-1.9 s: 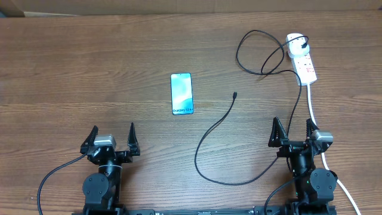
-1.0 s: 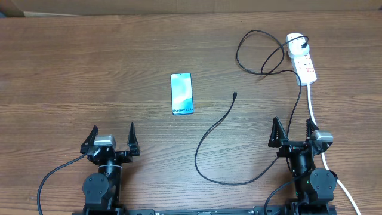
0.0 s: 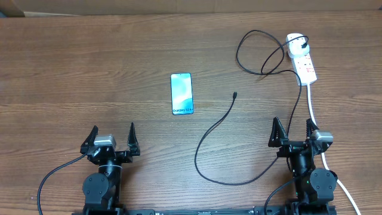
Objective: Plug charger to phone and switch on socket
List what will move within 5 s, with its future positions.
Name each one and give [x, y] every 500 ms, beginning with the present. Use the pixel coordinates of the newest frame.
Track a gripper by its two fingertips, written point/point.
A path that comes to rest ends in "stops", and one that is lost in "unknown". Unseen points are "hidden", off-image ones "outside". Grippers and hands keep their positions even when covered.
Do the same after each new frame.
robot's left gripper: [98, 127]/[130, 125] [116, 125]/[144, 127] [129, 120]/[144, 140] [84, 116]/[114, 129] [112, 96]/[144, 92] [121, 102]/[158, 91] [144, 94]/[177, 85] [161, 91]/[189, 86] [167, 98]/[193, 96] [170, 93]/[196, 91] [169, 95]/[194, 93]

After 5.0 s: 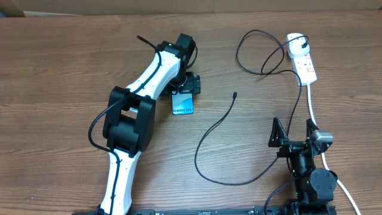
robot's left gripper: [169, 95]/[194, 93] [169, 95]/[194, 92] [167, 96]/[192, 93] [168, 98]/[192, 95] [169, 98]/[193, 95] [170, 98]/[192, 95] [170, 99]/[191, 96] [171, 100]/[191, 97] [171, 100]/[191, 97] [172, 101]/[191, 98] [172, 104]/[192, 101]

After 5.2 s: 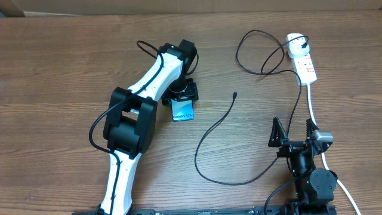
robot's left gripper: [172, 106]/[192, 103] [173, 101]/[197, 97] [169, 104]/[194, 100] [169, 100]/[192, 97] [170, 101]/[193, 98] [171, 103]/[193, 100] [173, 105]/[193, 101] [174, 105]/[192, 102] [174, 108]/[193, 104] [175, 111]/[193, 107] [178, 108]/[196, 103]

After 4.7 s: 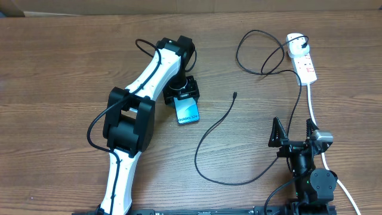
blue-screen smartphone: [184, 103] [191, 94] [196, 81] [193, 63] [185, 58] [179, 57] [178, 54] [177, 50] [175, 48] [172, 47] [169, 47]
robot's left gripper: [177, 106]/[194, 102] [181, 105]/[199, 99] [192, 89]/[204, 75] [191, 68]/[193, 49] [184, 67]/[185, 46] [178, 67]/[178, 46] [178, 65]/[177, 45] [176, 59]/[176, 37] [173, 58]/[172, 35] [170, 57]/[168, 34] [170, 57]/[168, 34]
robot's right gripper: [277, 119]/[307, 120] [277, 119]/[307, 120] [277, 119]/[307, 120] [277, 119]/[307, 120] [277, 119]/[307, 120] [277, 119]/[307, 120] [277, 119]/[307, 120] [277, 119]/[307, 120] [277, 119]/[307, 120] [277, 119]/[307, 120] [253, 134]/[265, 126]

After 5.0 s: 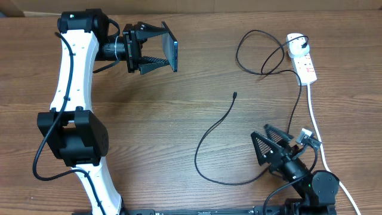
blue-screen smartphone: [169, 47] [172, 47] [177, 49] [183, 51] [183, 51] [183, 51] [185, 54] [188, 57] [191, 59] stops
robot's left gripper: [170, 57]/[168, 34] [173, 58]/[171, 35] [179, 61]/[179, 38] [182, 62]/[181, 39] [182, 62]/[181, 39] [182, 61]/[181, 38] [185, 66]/[188, 45] [186, 70]/[192, 51] [190, 72]/[197, 54] [189, 72]/[196, 54] [189, 68]/[196, 51]
robot's right gripper: [253, 134]/[265, 126] [258, 147]/[263, 129] [258, 121]/[280, 108] [242, 110]/[269, 100] [203, 97]/[235, 84] [181, 90]/[212, 79] [176, 84]/[205, 76] [177, 83]/[202, 77] [181, 82]/[203, 78] [188, 74]/[207, 72] [188, 74]/[205, 73]

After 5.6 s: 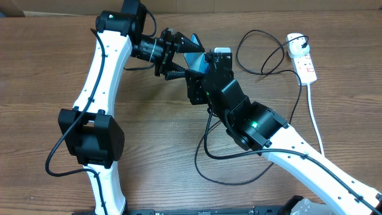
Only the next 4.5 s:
robot's left gripper: [193, 71]/[201, 52] [193, 71]/[201, 52] [193, 71]/[201, 52] [195, 71]/[203, 53] [195, 71]/[203, 54] [195, 71]/[203, 54] [196, 72]/[203, 54] [197, 72]/[205, 55] [196, 72]/[206, 52] [190, 67]/[205, 43]
robot's right gripper: [190, 73]/[205, 73] [192, 73]/[204, 72] [194, 72]/[204, 72] [195, 72]/[204, 72] [197, 71]/[204, 71] [198, 71]/[205, 71] [200, 71]/[204, 71] [202, 71]/[204, 71] [204, 72]/[204, 72] [207, 73]/[207, 73]

